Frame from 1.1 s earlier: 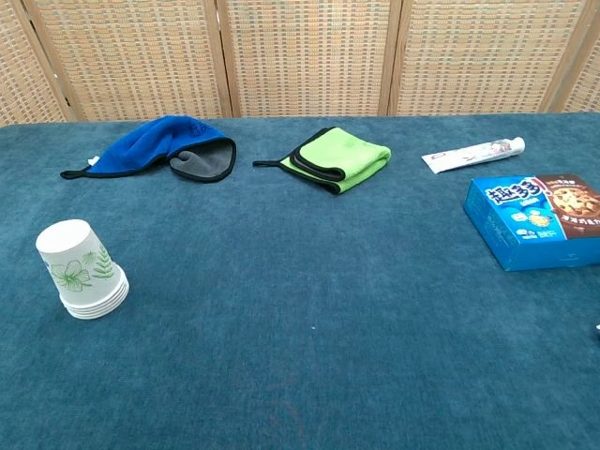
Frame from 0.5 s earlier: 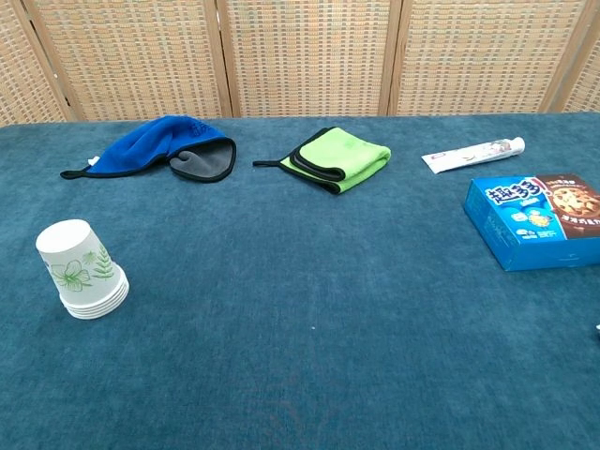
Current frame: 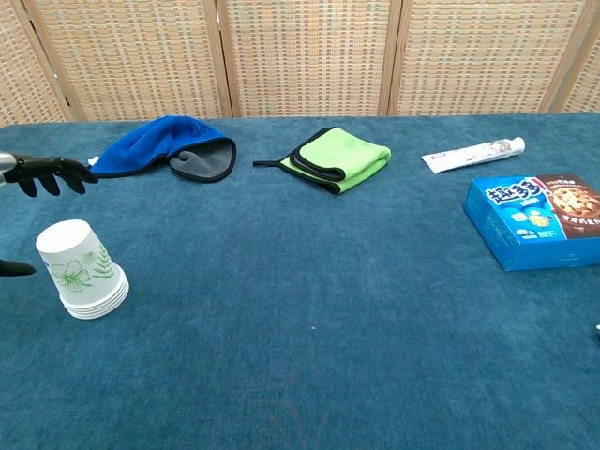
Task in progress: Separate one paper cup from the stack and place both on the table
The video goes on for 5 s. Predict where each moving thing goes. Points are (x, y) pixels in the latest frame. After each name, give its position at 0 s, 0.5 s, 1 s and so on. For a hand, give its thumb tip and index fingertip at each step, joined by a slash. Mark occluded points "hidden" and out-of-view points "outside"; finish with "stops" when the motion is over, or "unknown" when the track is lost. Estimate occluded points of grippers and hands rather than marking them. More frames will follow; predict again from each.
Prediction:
paper cup with green flowers: (81, 264) (81, 264) (83, 254) (116, 193) (234, 117) (324, 109) (367, 104) (377, 110) (381, 114) (380, 110) (378, 106)
paper cup stack with blue flowers: (86, 276) (87, 276) (90, 266) (127, 204) (249, 123) (340, 112) (382, 107) (393, 112) (397, 116) (397, 111) (395, 106)
left robot hand: (35, 270)/(97, 181) (50, 277)/(95, 212) (66, 268)/(91, 217) (98, 204)/(109, 155) (215, 118)/(207, 89) (308, 105)/(295, 86) (351, 98)/(334, 86) (360, 104)/(342, 95) (365, 108)/(346, 99) stops
right robot hand: outside outside outside outside outside (585, 118)/(534, 30) (475, 117)/(442, 52) (448, 107)/(421, 57) (434, 104)/(410, 64) (430, 105)/(409, 74) (429, 99)/(411, 80)

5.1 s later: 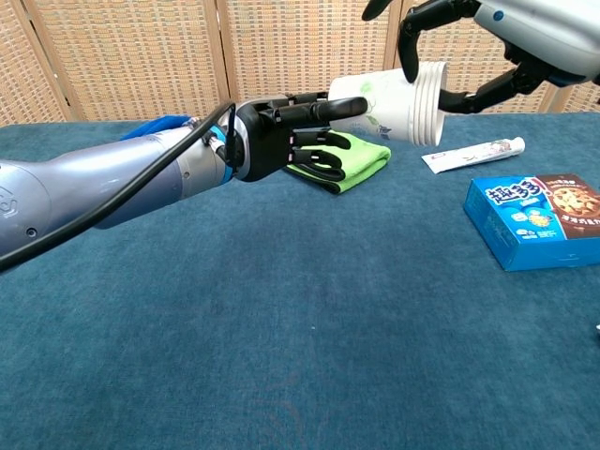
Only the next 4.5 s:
paper cup with green flowers: (378, 105) (376, 106) (374, 105) (303, 91) (205, 124) (116, 168) (91, 203) (91, 214) stops
paper cup stack with blue flowers: (395, 105) (398, 106) (403, 104) (446, 110) (476, 142) (499, 186) (508, 238) (481, 243) (475, 237) (473, 236)
left robot hand: (367, 105)/(347, 98) (365, 107)/(345, 99) (362, 107)/(343, 99) (289, 92)/(274, 83) (191, 127)/(189, 102) (103, 172)/(116, 132) (77, 207)/(101, 160) (75, 212)/(118, 128) (31, 176)/(66, 75) outside
right robot hand: (428, 98)/(412, 82) (434, 98)/(418, 81) (441, 95)/(426, 79) (484, 89)/(469, 74) (506, 124)/(490, 115) (519, 173)/(496, 172) (519, 222)/(466, 229) (513, 205)/(414, 211) (571, 142)/(469, 56) outside

